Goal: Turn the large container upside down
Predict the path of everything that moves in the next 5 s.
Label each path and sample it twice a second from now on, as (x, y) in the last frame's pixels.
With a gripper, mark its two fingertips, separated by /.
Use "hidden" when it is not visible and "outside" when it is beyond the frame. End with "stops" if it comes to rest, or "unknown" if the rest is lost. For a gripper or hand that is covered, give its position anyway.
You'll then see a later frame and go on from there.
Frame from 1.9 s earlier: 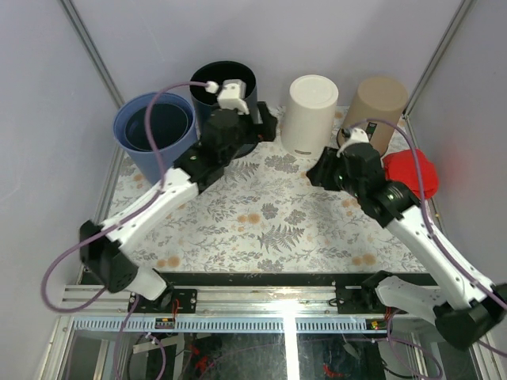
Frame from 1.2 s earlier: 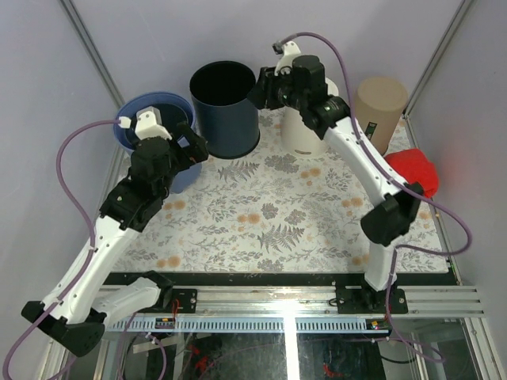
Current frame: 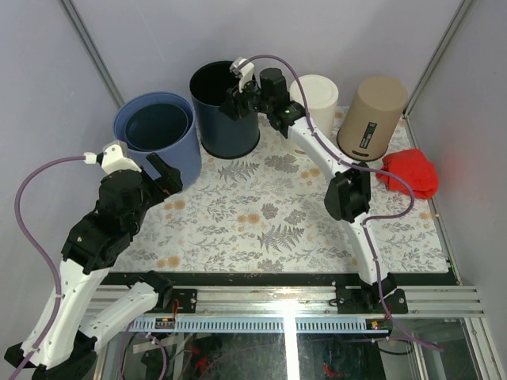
navy bin with black base: (225, 110) (226, 112) (228, 116) (230, 119) (229, 132) (233, 148) (234, 153) stops
robot's right gripper: (219, 110)/(226, 101) (211, 113)/(214, 110) (207, 118)/(211, 112) (206, 120)/(206, 120) (207, 132)/(207, 132) (214, 150)/(214, 150) (201, 156)/(203, 153) (201, 157)/(201, 157) (200, 158)/(200, 158) (201, 145)/(202, 144) (203, 153)/(211, 146)

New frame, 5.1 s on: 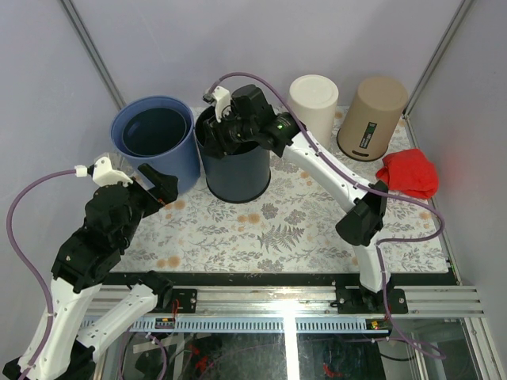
navy bin with black base: (234, 153) (234, 153) (235, 151) (244, 156) (252, 162) (253, 178) (258, 184) (258, 189) (259, 192) (258, 193) (257, 196)
robot's left gripper: (147, 190)/(175, 176) (147, 190)/(175, 176) (147, 190)/(175, 176) (149, 189)/(177, 176) (158, 188)/(186, 176) (168, 189)/(194, 178) (184, 193)/(209, 182) (201, 190)/(224, 180) (208, 187)/(228, 179) (216, 183)/(233, 177) (217, 183)/(232, 178)
robot's right gripper: (203, 153)/(211, 146) (206, 159)/(214, 152) (210, 151)/(210, 151) (222, 142)/(222, 142) (257, 130)/(257, 130) (276, 147)/(276, 147) (287, 156)/(288, 157) (288, 165)/(292, 170) (298, 170)/(305, 174) (296, 187)/(305, 189) (292, 199)/(302, 199)

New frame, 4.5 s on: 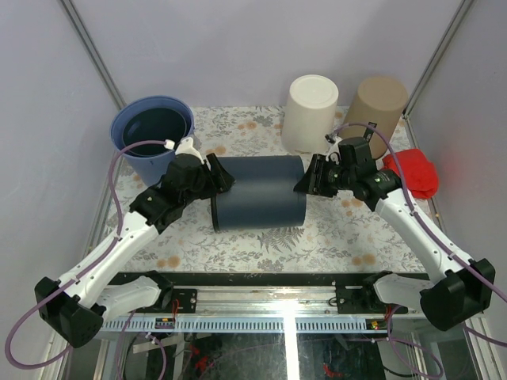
navy bin with black base: (258, 193) (257, 196) (254, 197) (242, 185) (242, 175) (247, 169) (249, 164) (249, 163) (249, 163) (250, 142) (245, 120)
robot's left gripper: (216, 183)/(232, 177) (217, 183)/(232, 178) (213, 181)/(229, 177) (212, 166)/(230, 164) (233, 156)/(251, 155) (253, 162)/(271, 163) (252, 162)/(272, 162) (225, 196)/(245, 195) (241, 198)/(261, 195) (249, 177)/(270, 169) (240, 148)/(259, 138)
robot's right gripper: (295, 188)/(304, 190) (292, 198)/(302, 198) (289, 196)/(299, 196) (282, 196)/(291, 197) (277, 209)/(284, 211) (269, 201)/(275, 202) (265, 195)/(272, 196) (273, 198)/(280, 199) (294, 198)/(301, 199) (308, 207)/(316, 208) (313, 212)/(321, 213)

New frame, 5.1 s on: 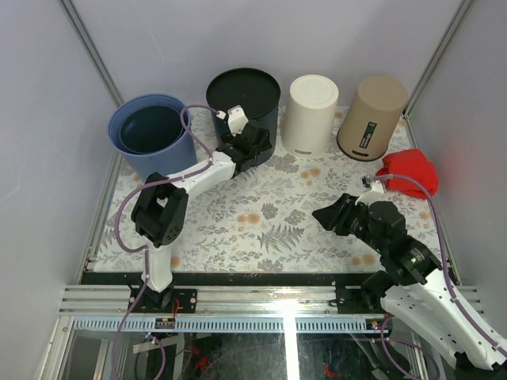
gray bin with handle slots: (156, 143) (156, 143) (156, 143) (157, 144) (158, 146) (157, 148) (155, 148) (146, 136) (154, 113) (190, 107) (248, 134)
large light blue bucket: (154, 143) (154, 143) (154, 143) (154, 144) (154, 147) (155, 150) (155, 151) (156, 151) (161, 150) stops
robot's left gripper: (239, 147)/(258, 138) (216, 121)/(239, 111) (165, 126)/(189, 114) (159, 125)/(179, 113) (161, 128)/(179, 118) (168, 127)/(175, 123) (167, 121)/(167, 121) (154, 103)/(154, 103) (146, 82)/(146, 82) (165, 76)/(165, 76) (229, 108)/(229, 108)
robot's right gripper: (313, 212)/(321, 213) (297, 196)/(308, 197) (281, 190)/(292, 190) (283, 190)/(293, 190) (283, 191)/(293, 190) (284, 192)/(294, 191) (284, 192)/(294, 192) (284, 192)/(294, 192) (287, 193)/(297, 192) (296, 189)/(307, 190) (325, 180)/(340, 183)

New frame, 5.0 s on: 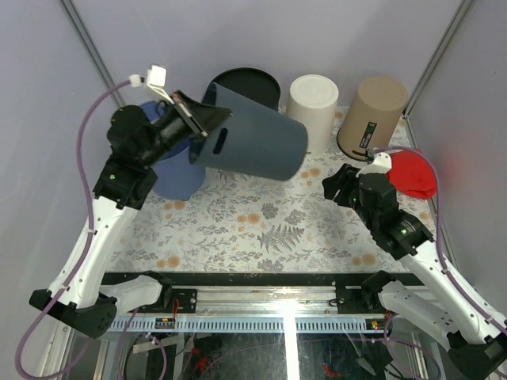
gray bin with handle slots: (249, 135) (274, 179) (276, 189) (280, 190) (288, 192) (294, 196) stops
robot's left gripper: (227, 107)/(227, 107) (269, 154)/(269, 154) (272, 163)/(272, 163) (275, 164)/(275, 164) (273, 169)/(278, 167) (266, 179)/(273, 177) (261, 178)/(269, 176) (255, 178)/(269, 176) (257, 176)/(268, 175) (258, 177)/(268, 175) (256, 184)/(266, 183)
robot's right gripper: (324, 180)/(339, 183) (342, 167)/(360, 172) (322, 171)/(339, 173) (331, 164)/(344, 170) (327, 182)/(338, 189) (329, 186)/(341, 193) (331, 185)/(344, 192) (330, 184)/(342, 190) (328, 184)/(339, 191) (324, 184)/(335, 190) (321, 181)/(332, 187)

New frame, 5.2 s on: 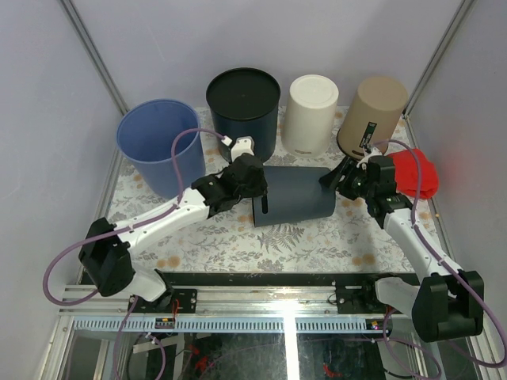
gray bin with handle slots: (293, 195) (292, 185) (291, 172) (283, 170) (277, 165) (286, 162) (293, 157) (300, 151) stops
robot's left gripper: (255, 185)/(266, 184) (252, 189)/(262, 188) (253, 201)/(263, 200) (262, 195)/(272, 194) (262, 194)/(271, 193) (250, 185)/(261, 182) (261, 170)/(272, 168) (265, 162)/(276, 160) (218, 135)/(237, 132) (182, 133)/(201, 130) (190, 134)/(196, 133)
robot's right gripper: (320, 179)/(331, 185) (318, 164)/(330, 169) (308, 148)/(321, 152) (280, 159)/(292, 159) (276, 161)/(288, 161) (285, 160)/(299, 160) (308, 163)/(324, 163) (312, 171)/(329, 171) (294, 166)/(309, 167) (294, 171)/(309, 171) (296, 173)/(310, 173)

